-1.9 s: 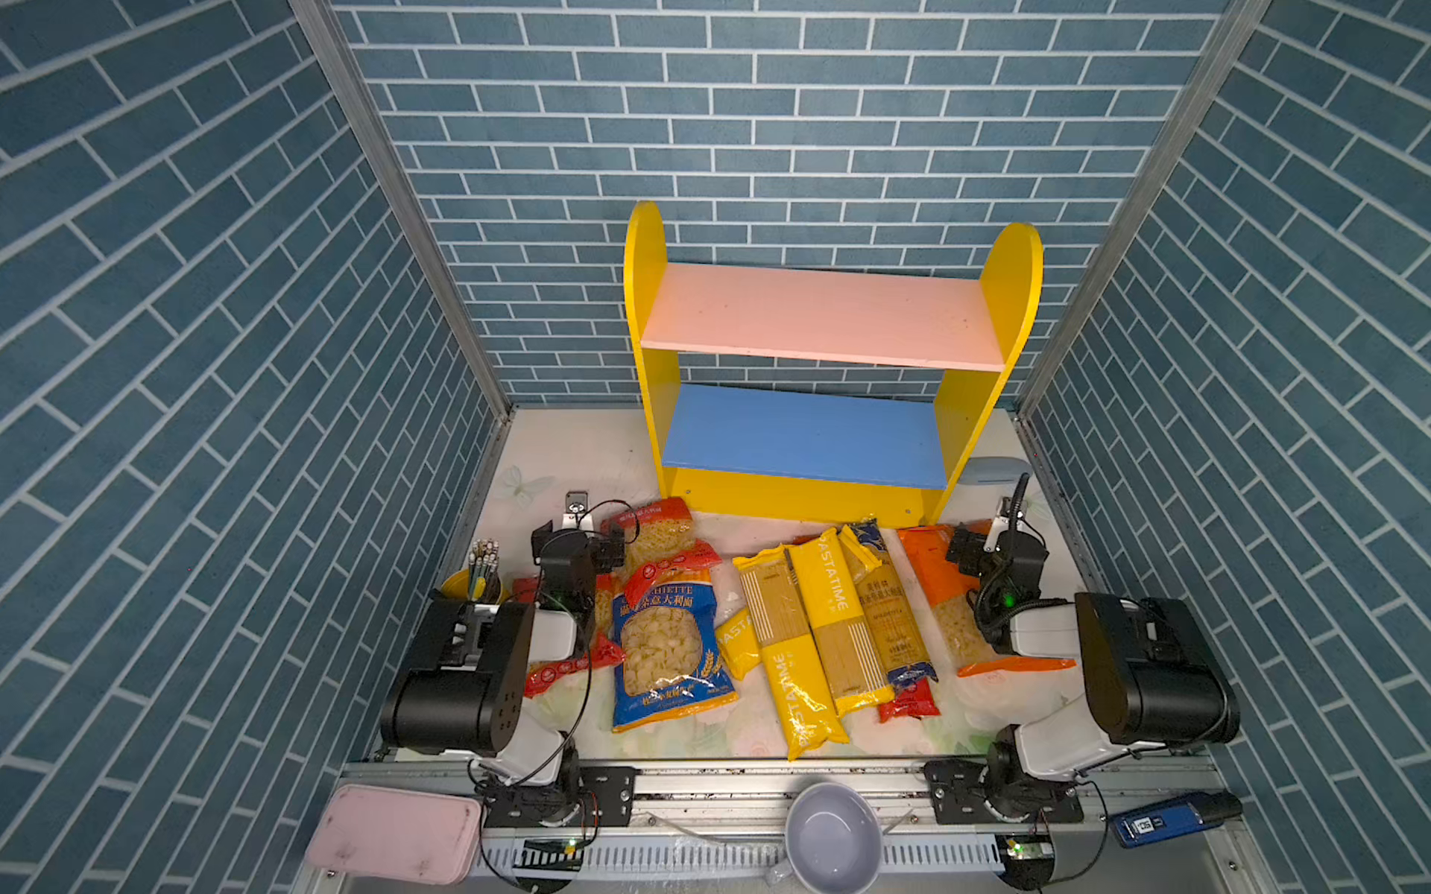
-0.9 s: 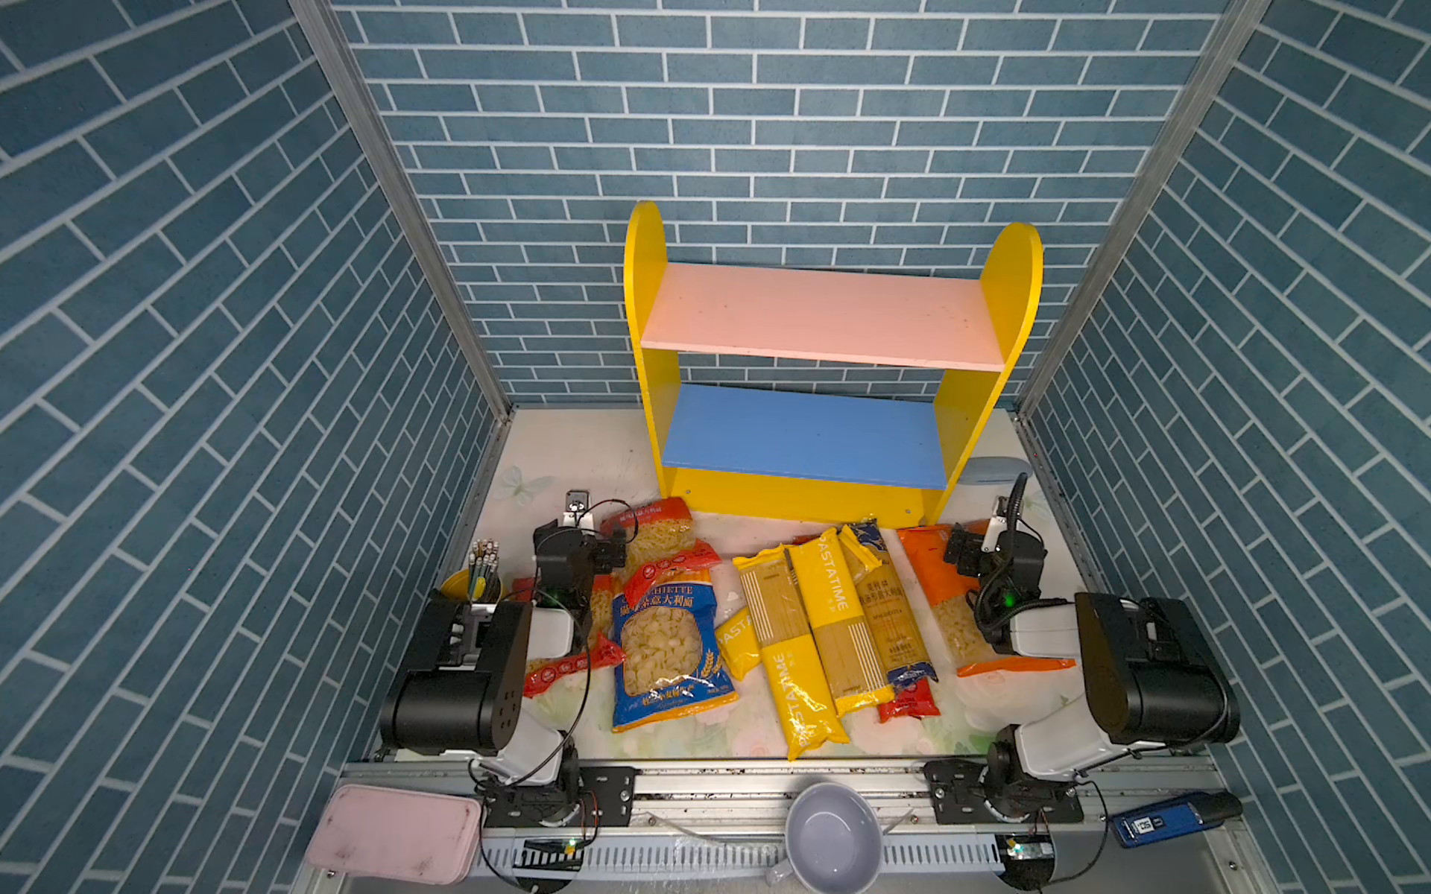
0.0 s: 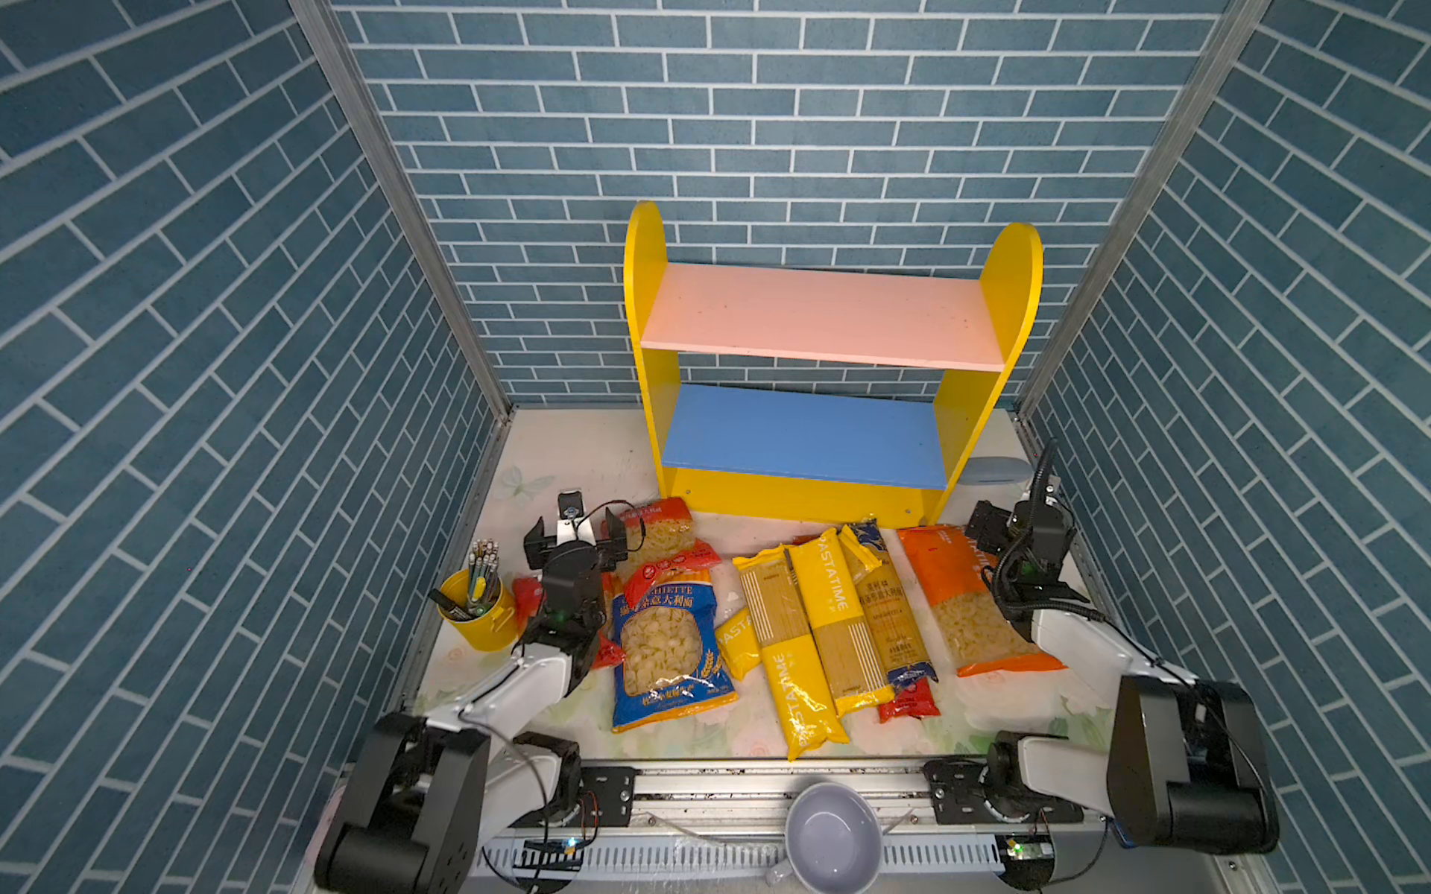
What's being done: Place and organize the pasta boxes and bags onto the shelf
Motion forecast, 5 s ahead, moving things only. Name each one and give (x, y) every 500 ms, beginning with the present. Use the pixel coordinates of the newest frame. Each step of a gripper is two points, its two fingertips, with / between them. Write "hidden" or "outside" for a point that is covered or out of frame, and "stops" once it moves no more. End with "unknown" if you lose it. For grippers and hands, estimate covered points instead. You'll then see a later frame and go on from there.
yellow spaghetti bag: (841, 619) (841, 619) (841, 619) (841, 619) (841, 619) (837, 619) (824, 625) (814, 587) (804, 545) (791, 496) (768, 417)
robot's left gripper: (545, 519)/(606, 512) (518, 535)/(571, 502) (636, 561)/(680, 557) (721, 614)/(762, 615) (741, 618)/(774, 620) (737, 609)/(767, 609) (728, 593)/(759, 592) (726, 560)/(768, 560) (723, 535)/(761, 527) (655, 460)/(695, 448) (630, 418)/(661, 397)
robot's right gripper: (985, 505)/(1043, 524) (972, 524)/(1005, 548) (850, 561)/(877, 567) (855, 604)/(879, 612) (853, 615)/(877, 625) (824, 617)/(845, 627) (823, 618)/(830, 623) (829, 597)/(832, 600) (822, 567)/(824, 570) (796, 477)/(798, 480) (749, 368)/(751, 371)

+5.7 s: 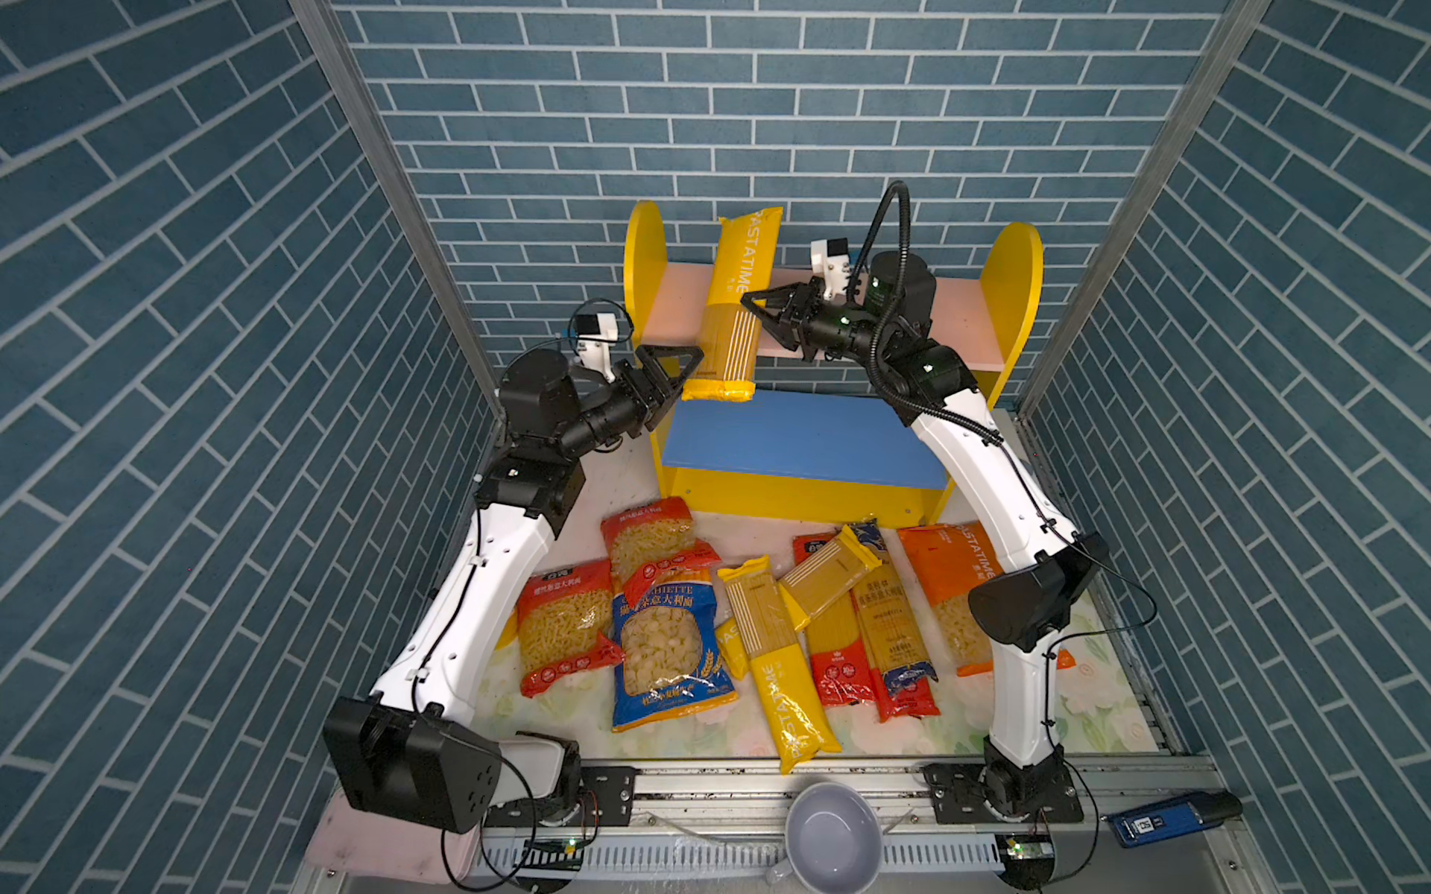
yellow spaghetti bag: (736, 306) (733, 305) (721, 316) (704, 317) (684, 306) stops
robot's left gripper: (684, 379)/(700, 352) (692, 376)/(708, 347) (697, 363)/(701, 351) (674, 365)/(678, 355) (667, 337)/(672, 327) (664, 340)/(677, 317) (597, 383)/(629, 356) (644, 546)/(684, 536) (710, 605)/(751, 605) (726, 609)/(765, 609) (721, 596)/(760, 596)
robot's right gripper: (742, 298)/(744, 302) (741, 299)/(743, 303) (728, 292)/(735, 311) (743, 304)/(753, 328) (761, 351)/(774, 370) (780, 424)/(796, 436) (799, 492)/(819, 499) (796, 582)/(817, 585) (783, 648)/(812, 652) (765, 658)/(783, 663) (753, 666)/(765, 669)

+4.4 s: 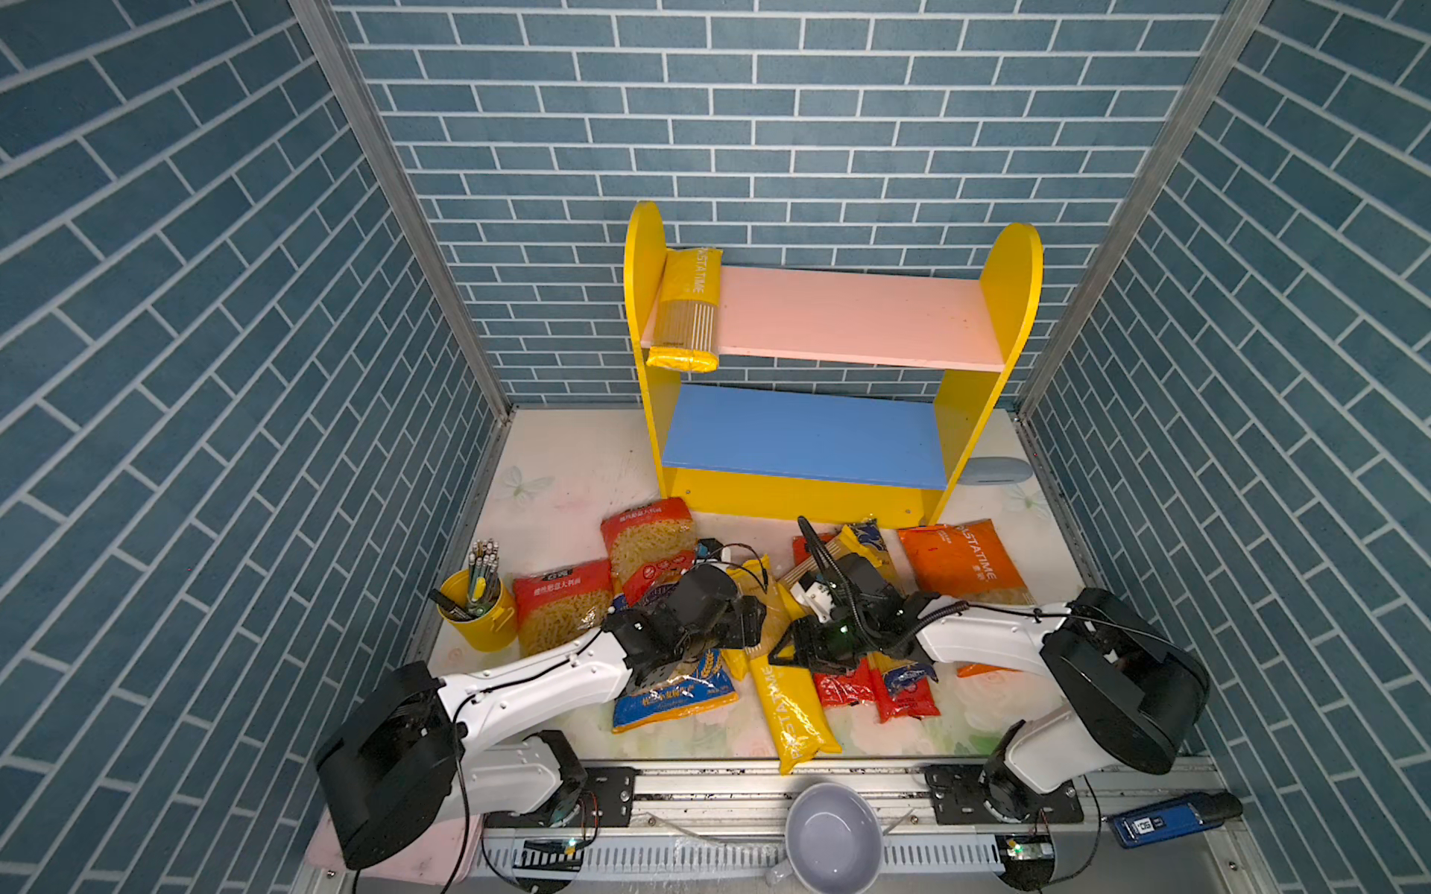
yellow spaghetti bag: (778, 664) (765, 670) (763, 666) (780, 611) (794, 586) (805, 503) (769, 344) (763, 353) stops
robot's left gripper: (726, 610)/(765, 611) (722, 598)/(762, 598) (700, 580)/(740, 577) (680, 546)/(726, 539) (692, 529)/(733, 526) (633, 482)/(677, 472) (657, 456)/(693, 447) (702, 425)/(729, 410) (738, 414)/(760, 405) (746, 407)/(754, 401) (746, 402)/(751, 398)
robot's right gripper: (769, 661)/(790, 667) (753, 665)/(768, 670) (759, 665)/(764, 666) (777, 606)/(782, 607) (791, 586)/(796, 586) (804, 502)/(807, 503) (765, 348)/(770, 352) (762, 349)/(766, 354) (762, 352)/(765, 357) (763, 343)/(767, 351) (768, 339)/(776, 354)

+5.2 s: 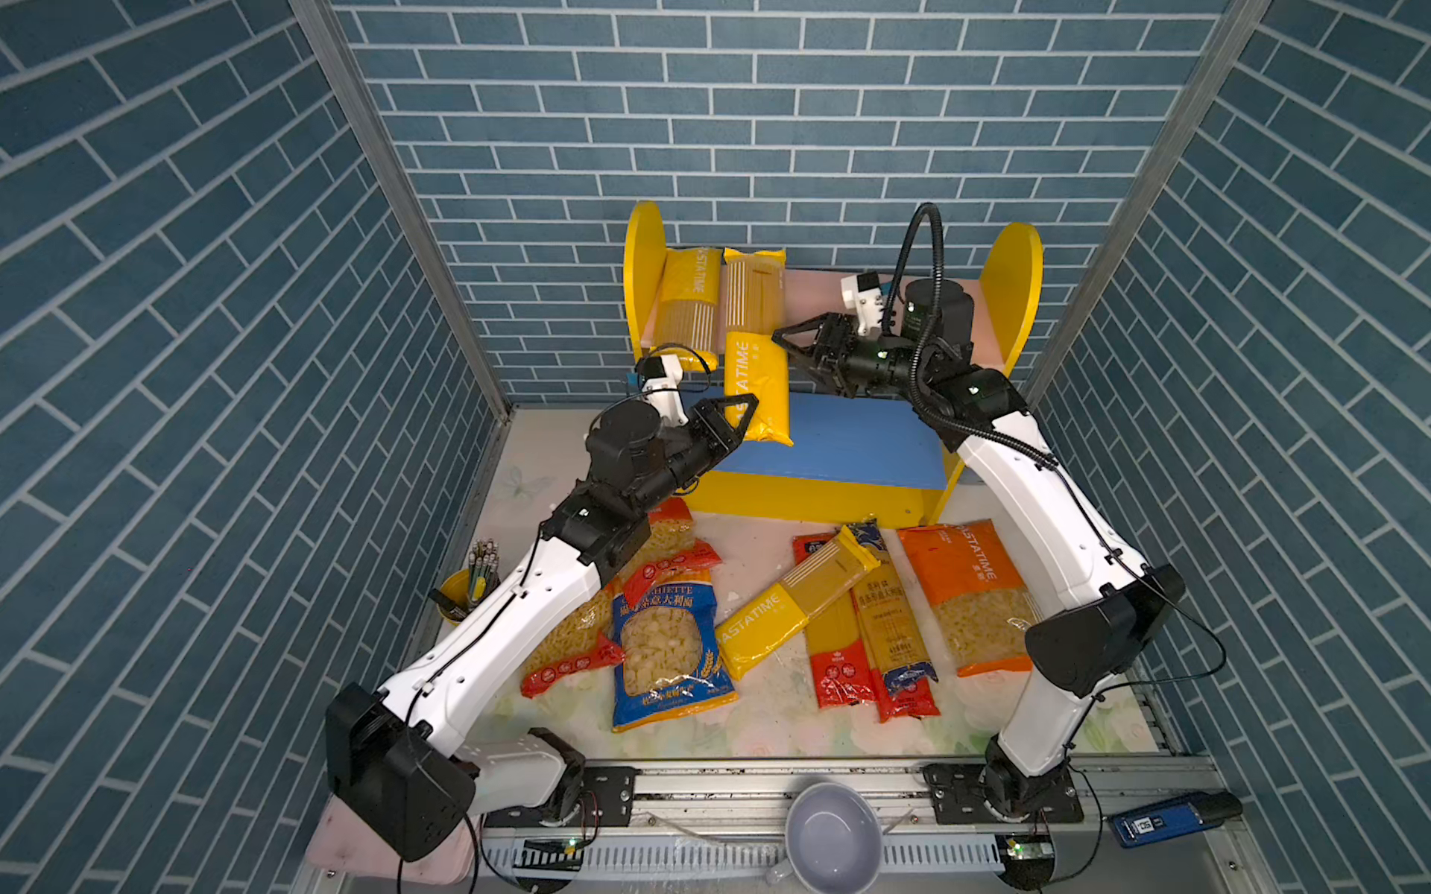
yellow spaghetti bag: (756, 346) (749, 333) (754, 333) (757, 320) (755, 305) (749, 302) stops
robot's left gripper: (748, 401)/(753, 397) (745, 384)/(751, 378) (740, 377)/(754, 363) (672, 362)/(693, 338) (673, 399)/(695, 375) (670, 396)/(692, 373) (672, 408)/(694, 386) (673, 435)/(697, 418) (715, 529)/(750, 530) (743, 578)/(779, 584) (762, 592)/(793, 590)
robot's right gripper: (772, 337)/(783, 355) (757, 377)/(775, 393) (766, 386)/(772, 392) (772, 367)/(775, 371) (759, 339)/(761, 343) (753, 342)/(755, 346) (747, 349)/(752, 357) (769, 364)/(785, 384) (806, 530)/(826, 546) (820, 595)/(845, 614) (800, 577)/(820, 593)

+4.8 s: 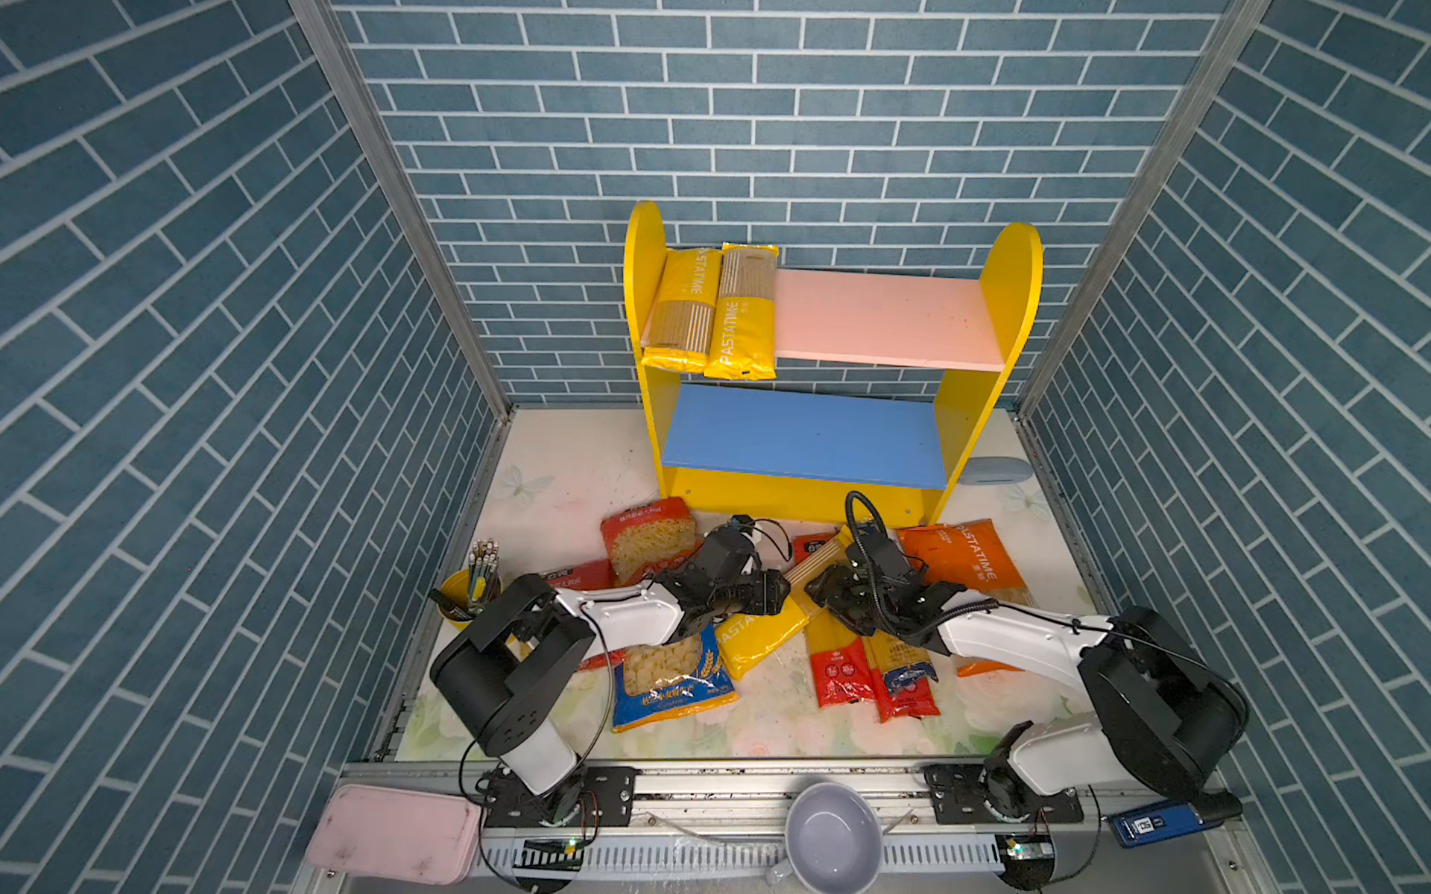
yellow spaghetti bag: (794, 601) (789, 606) (789, 608) (801, 619) (814, 590) (826, 561) (835, 537) (838, 516) (830, 440) (824, 374) (829, 365)
robot's left gripper: (756, 586)/(790, 588) (773, 590)/(803, 584) (771, 593)/(801, 587) (768, 546)/(802, 545) (751, 534)/(783, 527) (789, 532)/(811, 532) (833, 532)/(847, 539) (841, 504)/(848, 507) (831, 427)/(838, 427) (830, 374)/(837, 371) (824, 354)/(839, 345)
robot's right gripper: (806, 590)/(829, 607) (797, 568)/(815, 584) (798, 579)/(807, 587) (808, 585)/(811, 588) (825, 572)/(828, 574) (839, 512)/(842, 513) (839, 496)/(841, 496) (848, 472)/(854, 473) (849, 480)/(856, 480) (844, 476)/(847, 477) (840, 447)/(841, 449)

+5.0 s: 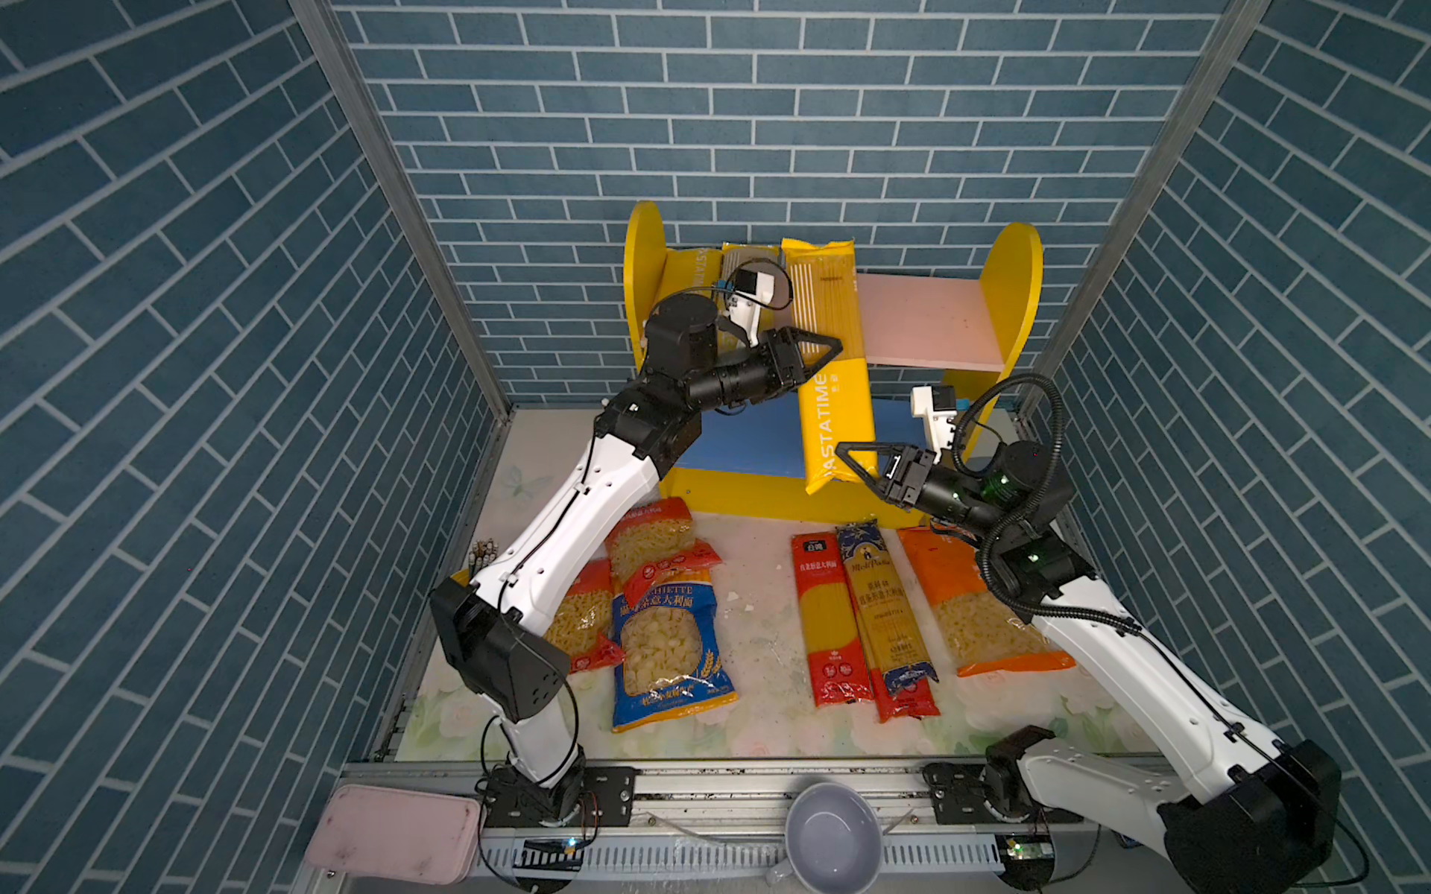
yellow spaghetti bag: (830, 364) (830, 351) (834, 321) (808, 314) stops
robot's left gripper: (823, 353)/(838, 343) (791, 348)/(814, 330) (754, 324)/(778, 309) (714, 362)/(746, 360) (713, 375)/(746, 373) (728, 418)/(763, 428) (747, 478)/(783, 492) (742, 492)/(778, 506) (781, 524)/(817, 545) (807, 579)/(842, 604) (803, 600)/(839, 616)
robot's right gripper: (840, 446)/(840, 448) (832, 420)/(831, 425) (829, 374)/(827, 382) (787, 355)/(787, 364) (787, 343)/(788, 365) (798, 338)/(806, 369) (797, 341)/(805, 367) (806, 362)/(819, 391) (840, 455)/(858, 465) (873, 566)/(906, 580) (898, 592)/(935, 613)

